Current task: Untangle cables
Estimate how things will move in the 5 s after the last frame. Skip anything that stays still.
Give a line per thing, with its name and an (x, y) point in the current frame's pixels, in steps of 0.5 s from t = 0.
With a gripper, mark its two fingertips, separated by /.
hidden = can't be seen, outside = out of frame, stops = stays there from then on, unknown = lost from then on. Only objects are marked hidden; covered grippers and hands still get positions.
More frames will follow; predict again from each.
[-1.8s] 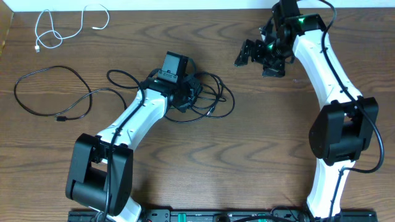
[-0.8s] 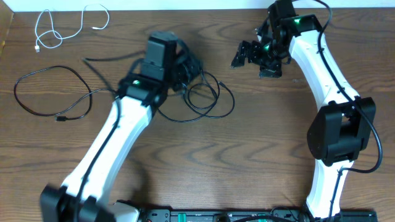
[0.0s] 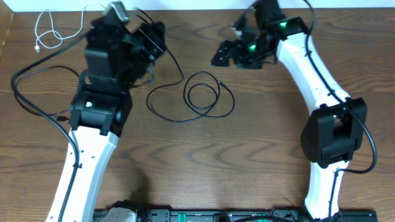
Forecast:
long black cable: (189, 85) (185, 80) (178, 79) (166, 84) (157, 89) (155, 88) (154, 88) (155, 88) (156, 88) (158, 89) (170, 90)
right gripper: (212, 64)/(237, 67) (190, 70)/(212, 74) (174, 79)/(195, 82) (170, 92)/(192, 94) (165, 103)/(188, 104) (161, 108)/(185, 107) (158, 112)/(181, 110) (158, 114)/(175, 113) (158, 111)/(170, 111) (157, 107)/(164, 108) (173, 82)/(178, 84)

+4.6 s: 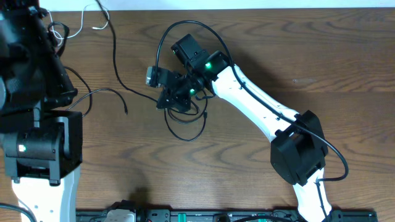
long black cable: (158, 89) (173, 90) (189, 91) (201, 90) (201, 85) (201, 87) (201, 94) stops
left gripper: outside outside outside (137, 39)/(129, 20) (159, 29)/(161, 22) (182, 32)/(184, 27) (215, 40)/(216, 35) (215, 35)/(216, 30) stops
right gripper: (157, 107)/(163, 108) (177, 76)/(182, 78) (197, 46)/(201, 49) (214, 18)/(217, 21) (217, 1)/(220, 5) (216, 1)/(218, 4) (198, 6)/(200, 9) (206, 3)/(208, 7) stops

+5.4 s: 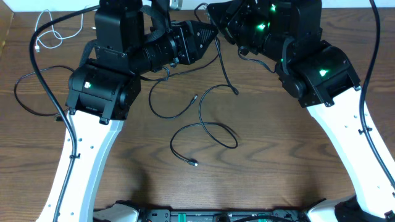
long black cable: (200, 95) (199, 95) (198, 95) (197, 95) (193, 93) (190, 90) (159, 105) (118, 117) (106, 121) (97, 122) (94, 124)
left gripper: (217, 33)/(217, 28) (216, 33)/(217, 28) (216, 33)/(216, 29) (217, 32)/(217, 28) (217, 28)/(217, 24) (193, 25)/(193, 20) (110, 62)/(108, 58) (43, 104)/(42, 100) (11, 121)/(10, 117) outside outside
right gripper: (206, 6)/(208, 10) (205, 6)/(207, 10) (204, 6)/(207, 10) (205, 6)/(209, 14) (242, 5)/(249, 17) (272, 33)/(284, 52) (275, 36)/(289, 55) (275, 36)/(289, 55) (274, 34)/(288, 54) (274, 32)/(288, 53) (275, 30)/(289, 51)

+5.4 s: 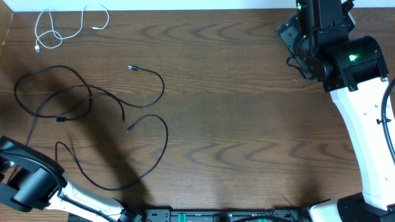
long black cable: (95, 127) (95, 128) (95, 128) (95, 128) (90, 128) (85, 127) (85, 129) stops
left gripper: outside outside outside outside outside outside outside (75, 76)/(95, 62) (95, 79)/(120, 69) (122, 83)/(154, 81) (121, 92)/(152, 91)
right gripper: (275, 30)/(289, 51) (276, 32)/(289, 52) (276, 34)/(289, 54) (276, 35)/(289, 54) (276, 35)/(289, 54) (277, 35)/(289, 54) (277, 34)/(289, 54) (274, 38)/(287, 56) (271, 40)/(285, 58) stops

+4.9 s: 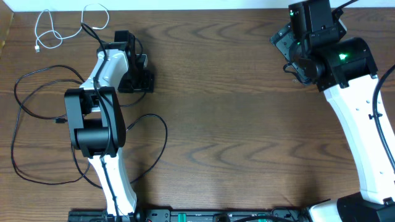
left gripper: (121, 91)/(152, 91) (122, 93)/(150, 93) (128, 93)/(146, 93) (132, 90)/(141, 90) (126, 75)/(135, 75) (85, 89)/(100, 75) (35, 133)/(47, 94) (35, 134)/(49, 92) stops
right gripper: (270, 39)/(285, 58) (270, 39)/(285, 58) (270, 40)/(285, 59) (270, 41)/(285, 59) (270, 41)/(285, 59) (230, 50)/(243, 60) (168, 58)/(183, 73) (140, 69)/(156, 82) (129, 85)/(142, 99) (134, 94)/(147, 107) (136, 96)/(145, 107)

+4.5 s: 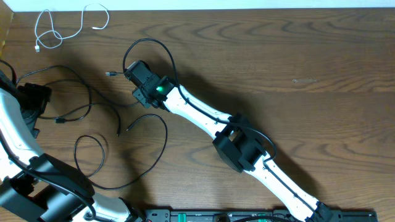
left gripper: (37, 134)/(51, 90) (37, 134)/(51, 90) (37, 134)/(51, 90) (36, 133)/(50, 88) (44, 121)/(57, 81) (70, 104)/(81, 73) (84, 102)/(99, 75) (89, 101)/(104, 77) (92, 102)/(107, 79) (94, 98)/(104, 83) (96, 92)/(101, 86)
right gripper: (134, 94)/(147, 107) (136, 96)/(145, 107) (138, 98)/(143, 106) (130, 84)/(141, 100) (137, 63)/(148, 82) (178, 45)/(185, 65) (207, 42)/(212, 61) (208, 44)/(213, 64) stops

